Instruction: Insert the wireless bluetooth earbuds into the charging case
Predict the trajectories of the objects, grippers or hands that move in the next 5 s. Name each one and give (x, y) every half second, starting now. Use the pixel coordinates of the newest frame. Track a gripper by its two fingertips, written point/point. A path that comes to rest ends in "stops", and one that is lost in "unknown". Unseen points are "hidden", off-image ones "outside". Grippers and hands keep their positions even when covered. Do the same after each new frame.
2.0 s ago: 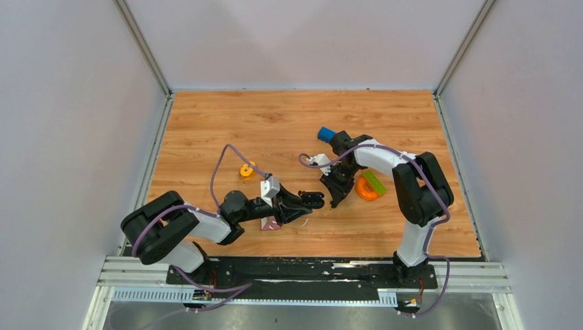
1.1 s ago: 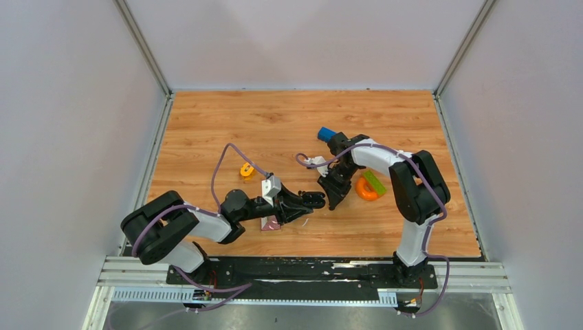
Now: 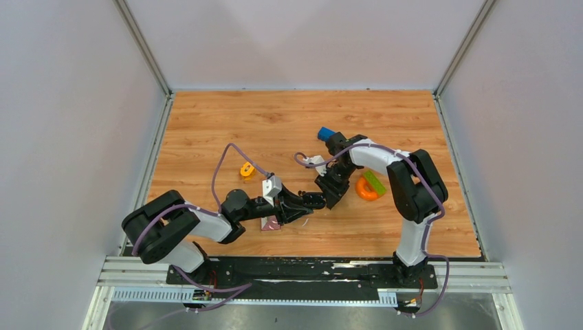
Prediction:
robot's right gripper: (329, 207)/(332, 203) (328, 205)/(331, 201) (327, 206)/(331, 199) (328, 202)/(331, 198) (334, 195)/(336, 192) (337, 197)/(339, 195) (329, 206)/(331, 204) (331, 200)/(334, 196) (330, 205)/(333, 203) (330, 209)/(333, 207) (328, 213)/(331, 210)

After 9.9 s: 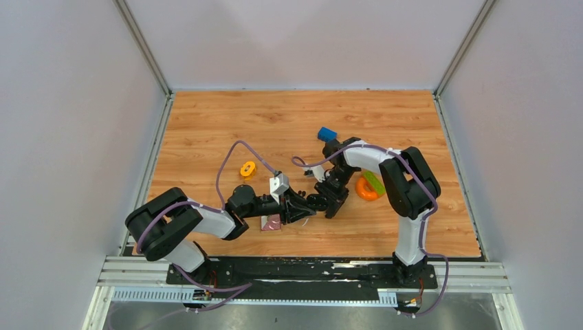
black charging case: (317, 202) (318, 202) (320, 204) (319, 214) (319, 219) (321, 217) (322, 215) (319, 206) (316, 197) stops
black earbud: (329, 214) hidden hidden hidden hidden hidden hidden (343, 211) (343, 211) hidden hidden
robot's left gripper: (315, 207)/(316, 212) (315, 207)/(316, 212) (316, 209)/(317, 214) (317, 216)/(318, 222) (314, 225)/(315, 231) (317, 225)/(318, 230) (320, 220)/(321, 226) (314, 207)/(315, 212) (314, 202)/(316, 207) stops
robot's right gripper: (330, 216)/(331, 215) (334, 206)/(335, 205) (355, 183)/(355, 181) (360, 193)/(360, 192) (355, 202)/(354, 200) (353, 201)/(351, 197) (361, 184)/(362, 179) (351, 189)/(352, 182) (340, 210)/(339, 204) (345, 216)/(345, 212) (344, 215)/(343, 211)

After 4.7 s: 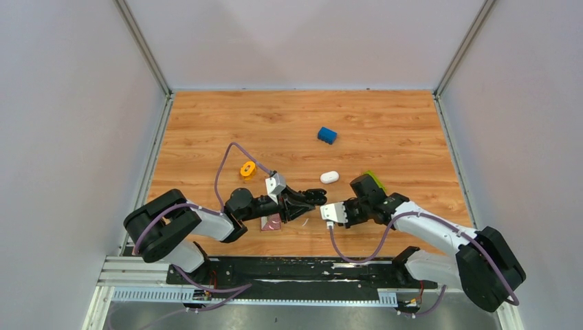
black earbud: hidden hidden hidden (346, 191) (331, 198) hidden hidden hidden hidden hidden hidden
robot's right gripper: (344, 216)/(344, 212) (343, 214)/(341, 209) (341, 211)/(341, 209) (350, 193)/(350, 192) (331, 199)/(331, 197) (321, 208)/(320, 207) (315, 203)/(315, 201) (314, 203)/(314, 202) (315, 206)/(315, 205) stops

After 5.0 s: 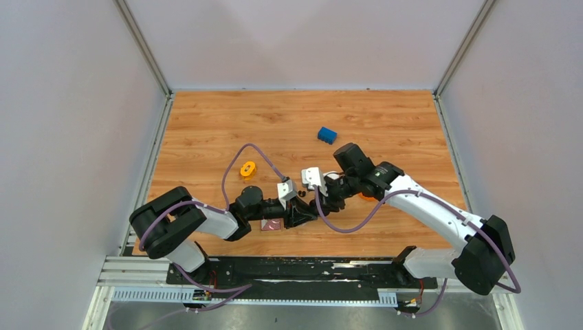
black charging case: (319, 207) (320, 206) (306, 195) (292, 183) (279, 173) (276, 170) (275, 170) (277, 172) (278, 172) (276, 173) (267, 171)
robot's left gripper: (316, 212)/(317, 217) (317, 211)/(318, 216) (313, 204)/(315, 209) (291, 185)/(295, 190) (279, 179)/(283, 182) (276, 178)/(281, 182) (276, 177)/(280, 180) (276, 178)/(281, 181) (277, 178)/(282, 182) (276, 179)/(281, 182) (262, 174)/(267, 176)
robot's right gripper: (314, 211)/(313, 205) (319, 209)/(318, 202) (333, 179)/(333, 174) (323, 181)/(324, 178) (306, 203)/(305, 196) (305, 199)/(303, 191) (304, 198)/(302, 192) (310, 205)/(310, 200) (314, 206)/(313, 202) (307, 194)/(306, 190) (305, 195)/(304, 191)

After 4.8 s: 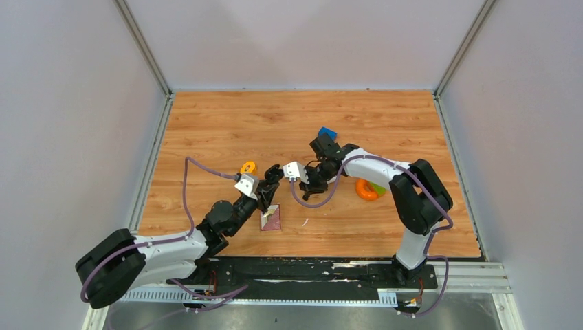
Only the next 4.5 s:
black charging case: (273, 173) (253, 167) (252, 167) (253, 167) (254, 168) (255, 169) stops
robot's left gripper: (273, 178)/(278, 181) (253, 173)/(258, 174) (253, 173)/(258, 174) (253, 173)/(259, 174) (254, 174)/(260, 175) (255, 175)/(261, 176) stops

